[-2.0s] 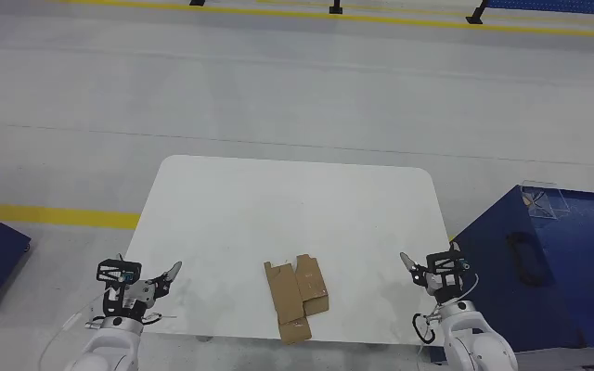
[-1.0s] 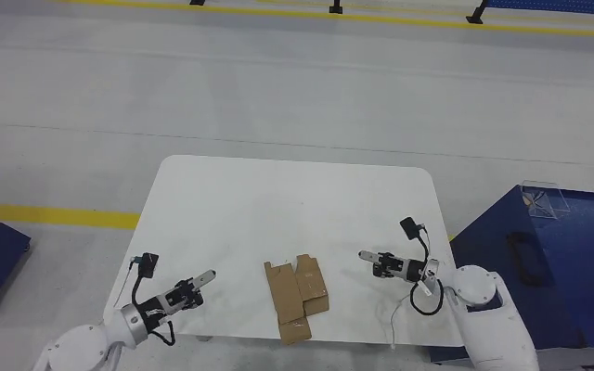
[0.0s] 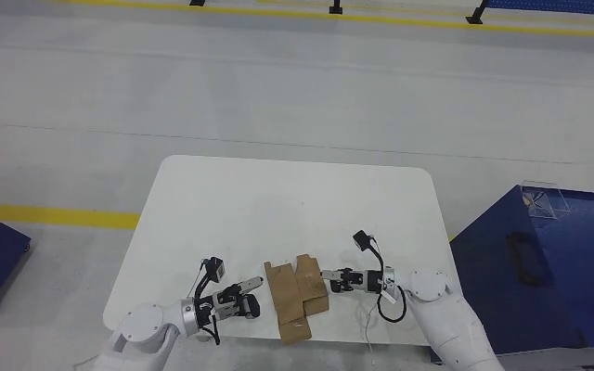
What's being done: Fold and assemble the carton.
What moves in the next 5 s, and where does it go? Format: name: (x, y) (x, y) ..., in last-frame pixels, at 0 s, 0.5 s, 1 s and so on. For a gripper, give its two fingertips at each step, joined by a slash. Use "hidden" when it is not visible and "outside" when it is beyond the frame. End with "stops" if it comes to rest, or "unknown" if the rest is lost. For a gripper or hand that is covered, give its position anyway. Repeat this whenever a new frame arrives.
brown cardboard carton: (297, 295) (294, 296) (293, 297) (292, 294) (298, 272) (315, 239) (320, 239) (370, 233) (325, 217) (329, 217) (345, 232)
robot's left gripper: (261, 303)/(261, 278) (263, 303)/(261, 276) (263, 305)/(262, 278) (263, 303)/(257, 278) (250, 289)/(220, 268) (258, 295)/(235, 269) stops
robot's right gripper: (322, 273)/(330, 282) (310, 273)/(323, 282) (306, 272)/(320, 280) (297, 279)/(308, 285) (300, 263)/(300, 263) (329, 243)/(329, 243) (330, 244)/(329, 243) (384, 226)/(383, 227) (305, 218)/(306, 219) (347, 210)/(346, 211) (372, 243)/(372, 242)

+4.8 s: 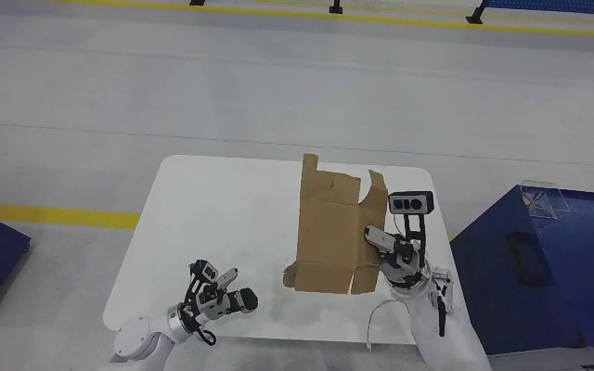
brown cardboard carton: (338, 232) (355, 233) (410, 211) (457, 197) (475, 219) (493, 241) (415, 240) (366, 236) (393, 233) (404, 225) (366, 206)
robot's right gripper: (366, 230)/(365, 230) (374, 249)/(374, 248) (448, 230)/(447, 229) (425, 228)/(426, 227) (363, 250)/(363, 250) (451, 281)/(452, 280) (429, 255)/(428, 254) (388, 260)/(388, 259) (396, 212)/(395, 212) (390, 216)/(389, 216) (368, 201)/(367, 201)

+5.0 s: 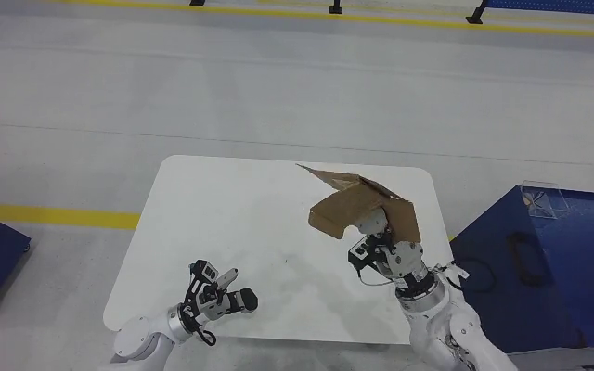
brown cardboard carton: (366, 206) (357, 223) (348, 241) (338, 257) (326, 265) (302, 297) (293, 308) (288, 305) (284, 292) (279, 272) (276, 256)
robot's left gripper: (258, 295)/(235, 269) (258, 295)/(235, 269) (258, 295)/(235, 269) (258, 295)/(235, 269) (261, 294)/(257, 280) (270, 301)/(250, 277) (283, 305)/(272, 286) (287, 304)/(286, 303) (286, 304)/(286, 304) (286, 304)/(286, 303) (277, 255)/(277, 255)
robot's right gripper: (368, 201)/(367, 201) (406, 216)/(405, 217) (351, 250)/(350, 250) (351, 249)/(351, 250) (340, 251)/(340, 252) (300, 295)/(300, 295) (300, 300)/(300, 300) (294, 296)/(294, 296) (303, 288)/(293, 302) (310, 285)/(296, 305) (351, 266)/(339, 271)

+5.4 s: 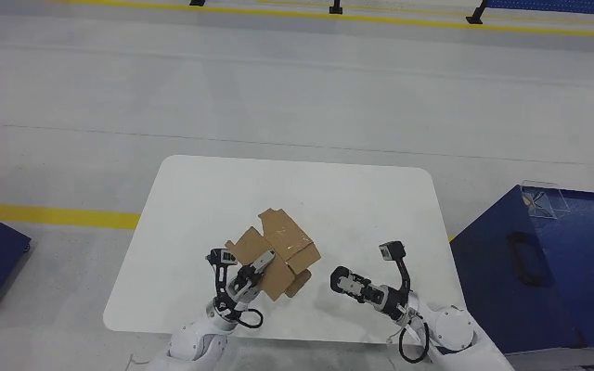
brown cardboard carton: (276, 254) (285, 258) (294, 262) (294, 262) (303, 275) (291, 288) (290, 290) (289, 290) (286, 290) stops
robot's left gripper: (275, 251)/(275, 251) (279, 251)/(278, 251) (288, 254)/(287, 253) (284, 250)/(264, 240) (218, 239)/(177, 237) (242, 243)/(206, 250) (245, 243)/(210, 253) (242, 254)/(240, 291) (234, 270)/(268, 301) (251, 274)/(277, 293) (255, 272)/(277, 286)
robot's right gripper: (340, 281)/(331, 276) (325, 292)/(316, 278) (305, 289)/(303, 281) (308, 276)/(308, 276) (307, 290)/(308, 290) (313, 304)/(313, 303) (313, 303)/(313, 303) (311, 302)/(311, 302) (303, 305)/(303, 305) stops

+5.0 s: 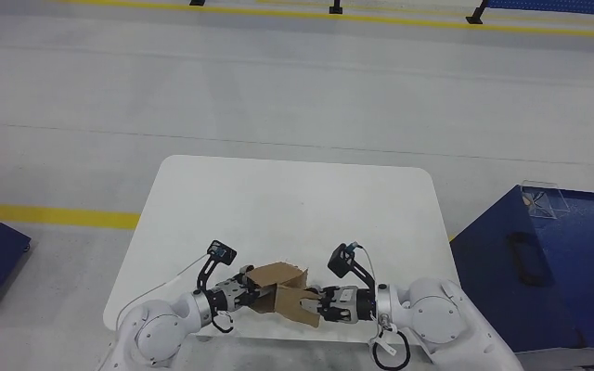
brown cardboard carton: (281, 290) (277, 292) (270, 289) (278, 278) (288, 262) (289, 260) (288, 262) (285, 263) (285, 263) (291, 267) (298, 278)
robot's left gripper: (255, 272)/(277, 286) (272, 281)/(272, 281) (264, 267)/(264, 267) (273, 264)/(273, 264) (288, 277)/(288, 277) (296, 277)/(296, 276) (294, 276)/(294, 275) (290, 276)/(290, 275) (292, 277)/(292, 277) (296, 279)/(296, 279) (304, 293)/(304, 292)
robot's right gripper: (299, 303)/(299, 303) (298, 302)/(298, 302) (311, 274)/(331, 257) (317, 268)/(343, 249) (336, 247)/(369, 244) (330, 254)/(366, 250) (306, 283)/(344, 271) (312, 273)/(350, 262) (305, 286)/(344, 269) (319, 267)/(357, 258) (310, 265)/(348, 256)

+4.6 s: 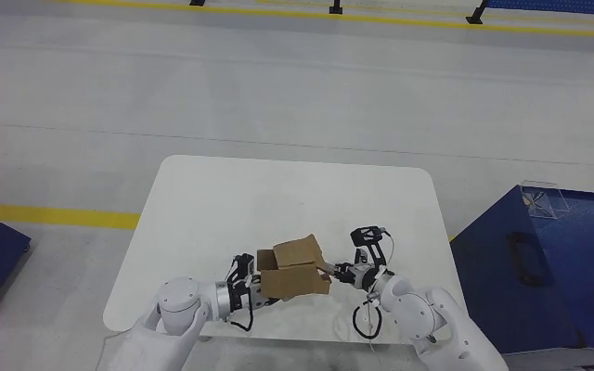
brown cardboard carton: (293, 269) (300, 280) (292, 272) (291, 272) (293, 278) (285, 264) (277, 250) (287, 256) (291, 263) (289, 264) (282, 260)
robot's left gripper: (298, 282)/(298, 282) (303, 293)/(303, 293) (296, 286)/(296, 285) (296, 286)/(296, 285) (297, 289)/(297, 289) (297, 288)/(297, 287) (282, 259)/(282, 258) (289, 260)/(289, 260) (297, 272)/(297, 271) (293, 270)/(293, 270) (282, 260)/(282, 260)
robot's right gripper: (317, 265)/(356, 257) (309, 265)/(347, 256) (325, 258)/(359, 249) (321, 263)/(357, 254) (308, 271)/(345, 259) (306, 270)/(342, 259) (323, 261)/(358, 254) (319, 254)/(355, 247) (310, 260)/(347, 251) (313, 258)/(348, 250) (320, 263)/(356, 257)

